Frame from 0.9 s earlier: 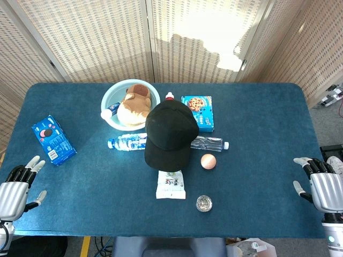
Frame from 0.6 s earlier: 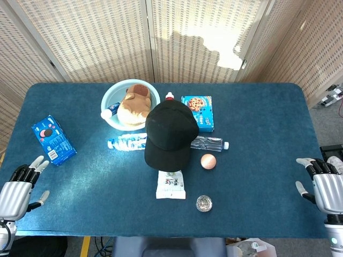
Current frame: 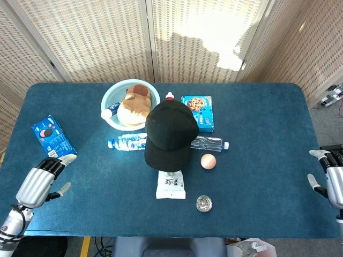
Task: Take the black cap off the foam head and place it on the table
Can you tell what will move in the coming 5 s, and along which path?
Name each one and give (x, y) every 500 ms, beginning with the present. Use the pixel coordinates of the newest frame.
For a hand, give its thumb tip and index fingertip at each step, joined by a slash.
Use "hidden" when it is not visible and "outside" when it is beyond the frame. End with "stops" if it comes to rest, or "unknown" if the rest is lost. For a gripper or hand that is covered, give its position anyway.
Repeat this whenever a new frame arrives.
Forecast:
black cap: (170, 135) (170, 135) (170, 135) (170, 135) (170, 135) (171, 134) (171, 132) (170, 129) (170, 119) (162, 104) (131, 89)
left robot hand: (70, 184)/(76, 156) (105, 177)/(119, 157) (132, 173)/(145, 159) (150, 171)/(163, 158) (159, 171)/(173, 157) (162, 170)/(174, 157) (164, 167)/(173, 157) (163, 161)/(170, 152) (160, 144)/(168, 137) (152, 121)/(158, 114) (124, 102)/(126, 95)
right robot hand: (309, 175)/(310, 152) (310, 177)/(311, 154) (312, 178)/(313, 155) (314, 179)/(315, 156) (317, 182)/(319, 158) (319, 182)/(321, 159) stops

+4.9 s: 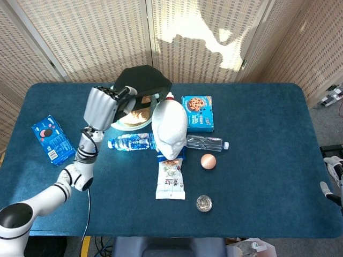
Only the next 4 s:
black cap: (140, 87) (93, 95) (74, 119) (83, 135) (90, 143) (93, 148) (94, 155) stops
left robot hand: (134, 100)/(136, 94) (86, 107)/(87, 100) (70, 134)/(71, 127) (82, 150)/(84, 144) (96, 163)/(99, 156) (105, 174)/(114, 155) (103, 185)/(115, 156) (81, 181)/(86, 150) (56, 183)/(49, 149)
right robot hand: (322, 183)/(324, 160) (317, 182)/(318, 159) (314, 181)/(315, 158) (314, 182)/(315, 159) (315, 183)/(316, 160) (316, 183)/(317, 160) (315, 183)/(317, 160) (315, 184)/(316, 161) (305, 186)/(304, 163)

